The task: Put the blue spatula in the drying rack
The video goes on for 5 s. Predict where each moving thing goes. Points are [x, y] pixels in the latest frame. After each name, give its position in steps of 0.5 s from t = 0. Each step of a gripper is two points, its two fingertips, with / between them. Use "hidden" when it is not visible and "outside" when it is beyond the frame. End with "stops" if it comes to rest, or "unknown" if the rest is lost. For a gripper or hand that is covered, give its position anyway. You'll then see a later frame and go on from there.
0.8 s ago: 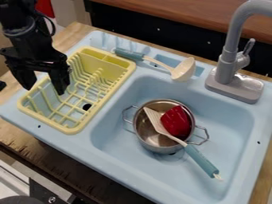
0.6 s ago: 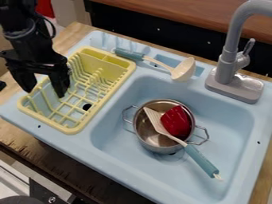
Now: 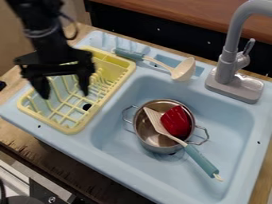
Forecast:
spatula with blue handle: [181, 142] [181, 142] [181, 142] [180, 142] [180, 142] [178, 142] [173, 138] [164, 122] [129, 98] [95, 73] [86, 69]
black robot gripper: [46, 98]/[86, 95] [98, 120]/[141, 109] [151, 140]/[191, 122] [178, 170]/[212, 151] [189, 174]/[212, 161] [196, 177]/[211, 168] [193, 172]/[208, 162] [185, 154]/[200, 144] [149, 129]/[164, 119] [114, 103]/[128, 95] [104, 97]/[118, 89]

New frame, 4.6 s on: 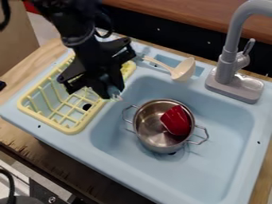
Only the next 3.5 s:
spatula with blue handle: [88, 68] [85, 69] stops
black robot gripper: [107, 98]/[121, 90] [103, 97]/[117, 89] [100, 96]/[112, 88] [92, 95]/[110, 85] [82, 94]/[109, 81] [76, 96]/[111, 81] [87, 109]/[125, 98] [117, 113]/[157, 102]

